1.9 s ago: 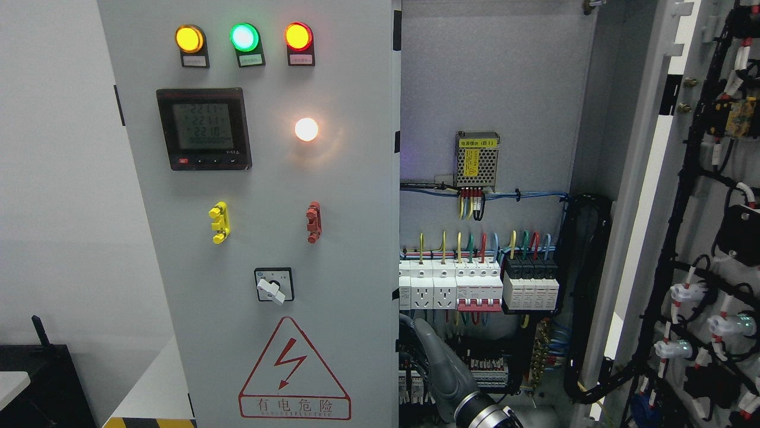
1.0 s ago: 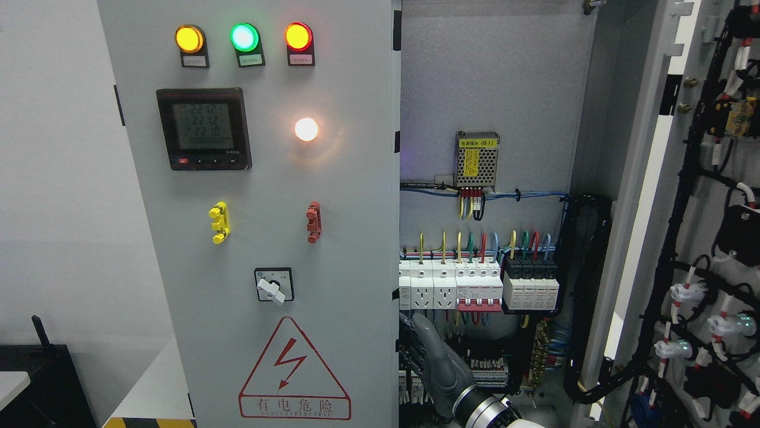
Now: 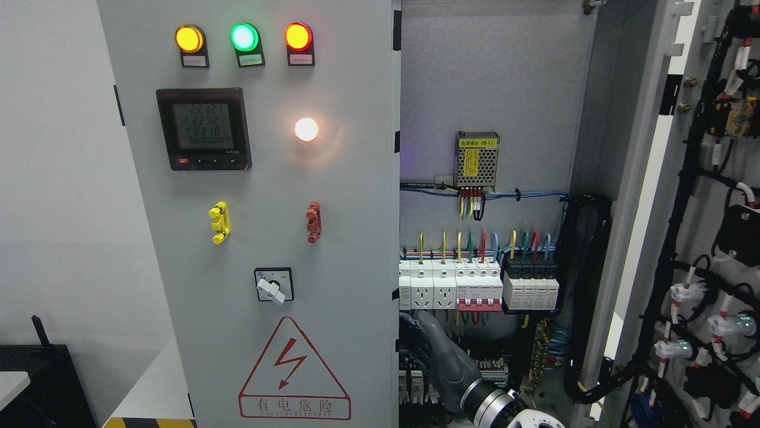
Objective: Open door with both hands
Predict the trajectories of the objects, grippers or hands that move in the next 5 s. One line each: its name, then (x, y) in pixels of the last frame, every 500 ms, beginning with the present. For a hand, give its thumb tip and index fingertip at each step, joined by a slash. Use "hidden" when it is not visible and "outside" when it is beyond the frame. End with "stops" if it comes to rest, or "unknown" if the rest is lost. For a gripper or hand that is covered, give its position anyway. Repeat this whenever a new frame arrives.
right hand: (420, 313)/(392, 315) (423, 315)/(391, 317) (424, 316)/(391, 318) (426, 314)/(391, 317) (424, 313)/(391, 318) (421, 314)/(390, 321) (417, 315)/(390, 325) (413, 315)/(389, 327) (411, 317)/(386, 329) (407, 322)/(384, 336) (400, 330)/(379, 347)

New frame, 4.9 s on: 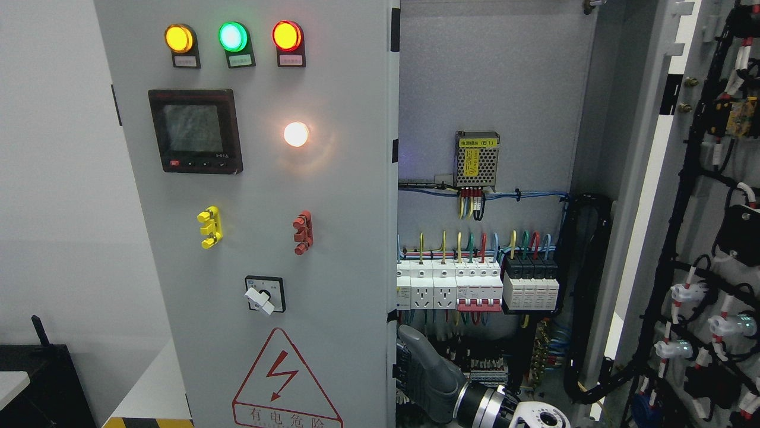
grey cabinet door with indicator lights and meter: (260, 214) (257, 215) (253, 218) (246, 220) (236, 223) (223, 227) (202, 230) (180, 232) (160, 234) (138, 235) (101, 235)
right hand: (401, 328)/(380, 345) (395, 339)/(375, 359) (392, 350)/(371, 373) (387, 359)/(365, 386) (380, 373)/(357, 401) (366, 395)/(344, 421) outside outside outside outside outside

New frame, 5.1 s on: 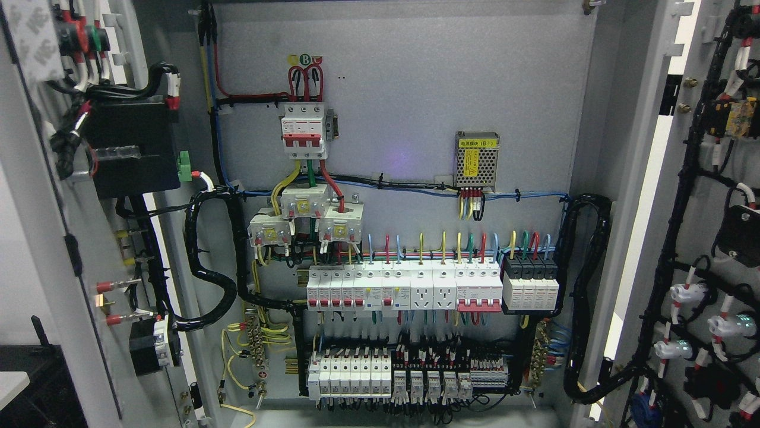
grey cabinet door with indicator lights and meter: (93, 235) (70, 235) (60, 235) (54, 235) stops

